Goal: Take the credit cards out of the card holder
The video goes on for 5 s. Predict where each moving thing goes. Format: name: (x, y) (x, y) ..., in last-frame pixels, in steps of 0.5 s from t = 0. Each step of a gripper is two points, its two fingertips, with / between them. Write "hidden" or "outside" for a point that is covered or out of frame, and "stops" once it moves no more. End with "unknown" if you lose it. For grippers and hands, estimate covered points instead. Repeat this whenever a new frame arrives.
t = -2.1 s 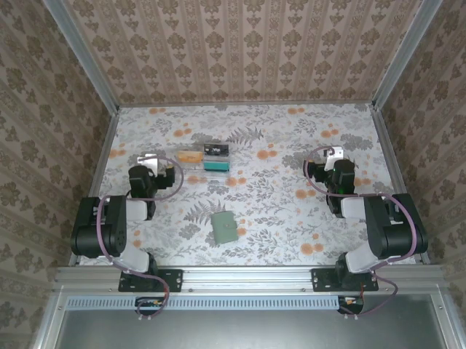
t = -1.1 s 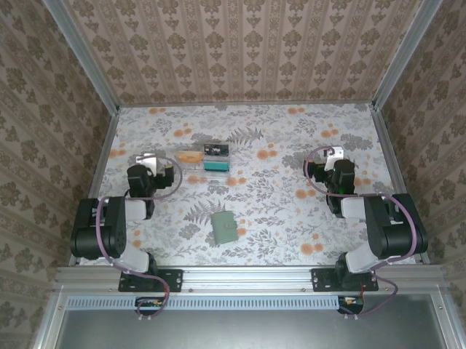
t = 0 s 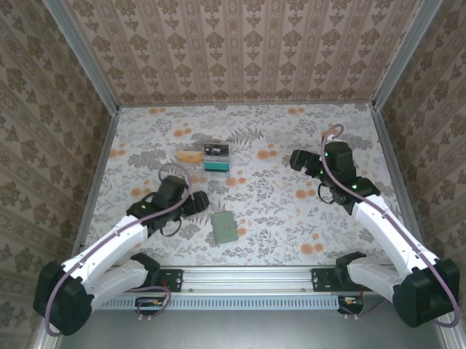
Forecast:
green card holder: (224, 227) (224, 227) (230, 227) (231, 228) (231, 228) (230, 226) (228, 222) (230, 221) (231, 221) (232, 221) (236, 222)
robot's left gripper: (184, 206)/(203, 199) (209, 226)/(222, 220) (219, 219)/(231, 214) (180, 216)/(194, 207) (180, 223)/(194, 216) (181, 225)/(195, 217) (190, 226)/(201, 219) (203, 228)/(215, 224) (205, 225)/(219, 220) stops
robot's right gripper: (297, 155)/(321, 162) (281, 177)/(307, 178) (264, 196)/(290, 193) (234, 221)/(248, 217) (227, 227)/(239, 224) (233, 228)/(236, 227) (234, 220)/(234, 220) (232, 216)/(232, 216) (232, 220)/(233, 220) (235, 221)/(235, 221) (240, 219)/(241, 219)

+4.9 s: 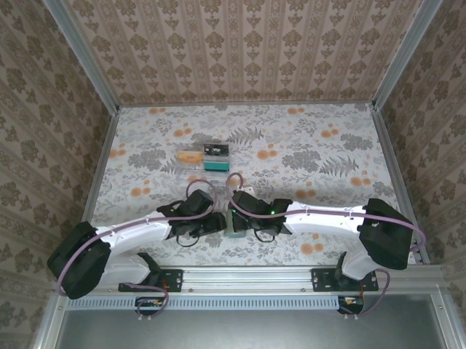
green card holder: (235, 222) (237, 224) (240, 224) (243, 224) (242, 223) (242, 223) (242, 223) (237, 219) (235, 216) (239, 216) (243, 217)
robot's left gripper: (207, 229)/(222, 224) (225, 216)/(225, 216) (237, 222)/(237, 222) (244, 221)/(244, 221) (209, 203)/(222, 194) (194, 210)/(208, 201) (192, 211)/(207, 201) (192, 212)/(206, 202) (193, 211)/(207, 201) (207, 214)/(218, 209) (222, 213)/(226, 212)
robot's right gripper: (237, 217)/(238, 216) (241, 220)/(241, 220) (242, 221)/(242, 221) (249, 216)/(249, 216) (240, 208)/(243, 207) (244, 219)/(256, 217) (255, 219)/(255, 219) (235, 204)/(236, 204) (260, 199)/(260, 199) (267, 200)/(280, 198) (256, 206)/(263, 206)

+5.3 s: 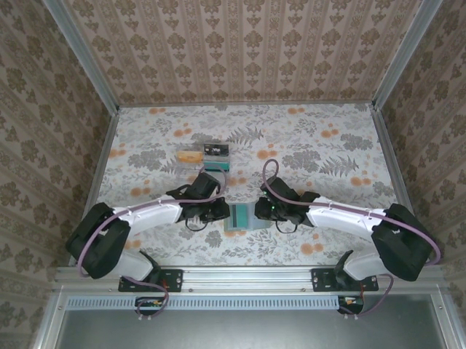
teal card: (240, 216) (241, 216) (242, 216) (245, 217) (247, 217) (245, 217) (247, 216) (249, 215) (260, 216) (262, 204) (252, 186)
robot's left gripper: (226, 214)/(228, 214) (229, 217)/(230, 217) (231, 217)/(231, 217) (231, 217)/(232, 217) (231, 217)/(232, 217) (232, 217)/(232, 217) (232, 217)/(232, 217) (231, 217)/(231, 217) (229, 217)/(229, 217) (218, 206)/(229, 202) (223, 177)/(228, 171)
robot's right gripper: (257, 211)/(260, 211) (247, 212)/(250, 213) (246, 214)/(250, 215) (250, 214)/(250, 215) (255, 216)/(259, 217) (250, 214)/(254, 216) (249, 216)/(252, 217) (254, 214)/(254, 214) (267, 216)/(268, 216) (270, 207)/(271, 208) (257, 173)/(257, 173)

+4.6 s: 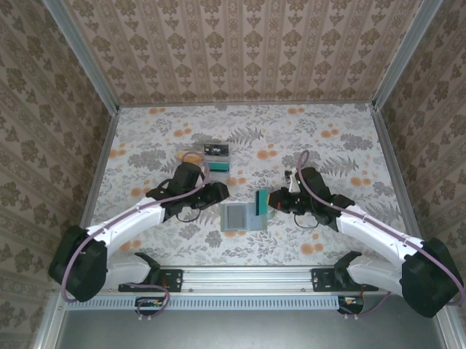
teal card: (262, 201) (249, 182) (240, 170) (238, 171) (221, 167) (219, 166) hidden hidden hidden hidden hidden
robot's left gripper: (218, 199)/(228, 194) (226, 174)/(230, 168) (231, 170)/(233, 166) (232, 168)/(232, 168) (218, 164)/(218, 164) (207, 171)/(207, 171) (214, 171)/(214, 171) (218, 167)/(218, 167) (218, 170)/(218, 171) (217, 163)/(218, 167) (215, 159)/(216, 164)
robot's right gripper: (268, 201)/(268, 201) (253, 169)/(254, 169) (248, 168)/(248, 169) (246, 168)/(249, 170) (254, 166)/(269, 171) (266, 167)/(284, 169) (276, 169)/(297, 166) stops

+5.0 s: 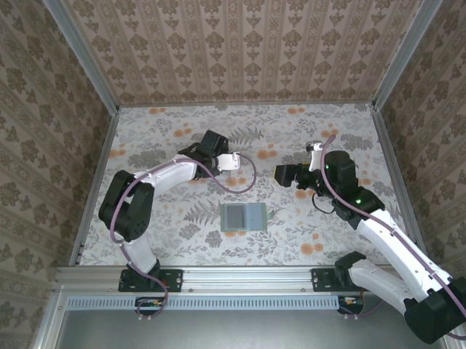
robot's left gripper: (215, 159)/(216, 164) (212, 144)/(218, 159) (196, 165)/(211, 171) (209, 204)/(220, 201) (222, 216)/(231, 213) (224, 218)/(233, 216) (226, 214)/(234, 212) (225, 218)/(234, 216) (230, 217)/(241, 214) (235, 215)/(248, 211) (246, 212)/(258, 209)
robot's right gripper: (276, 167)/(298, 166) (270, 172)/(290, 172) (255, 199)/(266, 198) (262, 216)/(267, 216) (261, 218)/(265, 218) (261, 218)/(265, 218) (261, 218)/(265, 218) (261, 219)/(265, 218) (261, 219)/(265, 219) (260, 219)/(265, 218) (269, 212)/(275, 212)

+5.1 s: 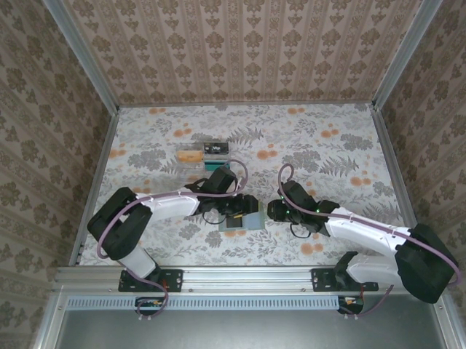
black card: (234, 216) (234, 216) (234, 216) (236, 216) (236, 216) (238, 215) (242, 214) (248, 209) (255, 203) (255, 196) (250, 189)
robot's left gripper: (246, 213)/(258, 210) (229, 205)/(230, 205) (225, 218)/(225, 218) (227, 217)/(227, 217) (227, 217)/(227, 217) (226, 217)/(226, 217) (227, 217)/(227, 217) (226, 217)/(226, 217) (221, 215)/(227, 213) (232, 186)/(238, 180) (237, 180)/(240, 176)
robot's right gripper: (270, 209)/(276, 209) (253, 210)/(258, 211) (241, 214)/(245, 215) (240, 215)/(244, 216) (242, 217)/(245, 218) (246, 216)/(246, 216) (245, 214)/(249, 216) (248, 212)/(249, 212) (262, 208)/(263, 208) (255, 184)/(256, 184) (250, 182)/(250, 182)

